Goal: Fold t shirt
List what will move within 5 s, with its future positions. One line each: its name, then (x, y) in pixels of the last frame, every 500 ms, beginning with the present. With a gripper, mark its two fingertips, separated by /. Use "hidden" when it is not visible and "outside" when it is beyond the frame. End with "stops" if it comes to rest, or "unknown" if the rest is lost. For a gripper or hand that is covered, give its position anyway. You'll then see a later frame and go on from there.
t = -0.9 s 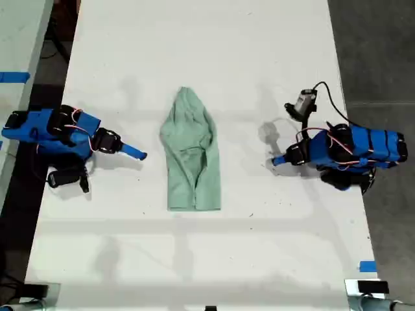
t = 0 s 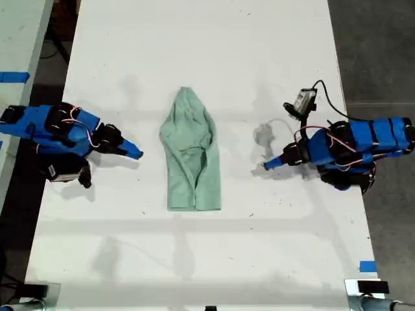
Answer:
green t-shirt: (191, 154) (191, 154) (190, 154) (192, 162) (191, 158) (191, 142) (191, 135) stops
robot's left gripper: (141, 158)/(141, 158) (172, 185)/(189, 187) (169, 203)/(176, 204) (172, 206)/(172, 206) (175, 201)/(175, 201) (179, 146)/(179, 146) (149, 120)/(164, 117) (145, 114)/(156, 109) (115, 171)/(115, 171) (119, 195)/(125, 193) (135, 175)/(134, 178)
robot's right gripper: (271, 166)/(267, 166) (226, 174)/(207, 179) (224, 189)/(207, 195) (221, 196)/(220, 197) (211, 188)/(210, 188) (207, 125)/(206, 125) (222, 104)/(201, 105) (246, 104)/(226, 106) (281, 158)/(280, 158) (281, 177)/(280, 178) (280, 175)/(279, 177)

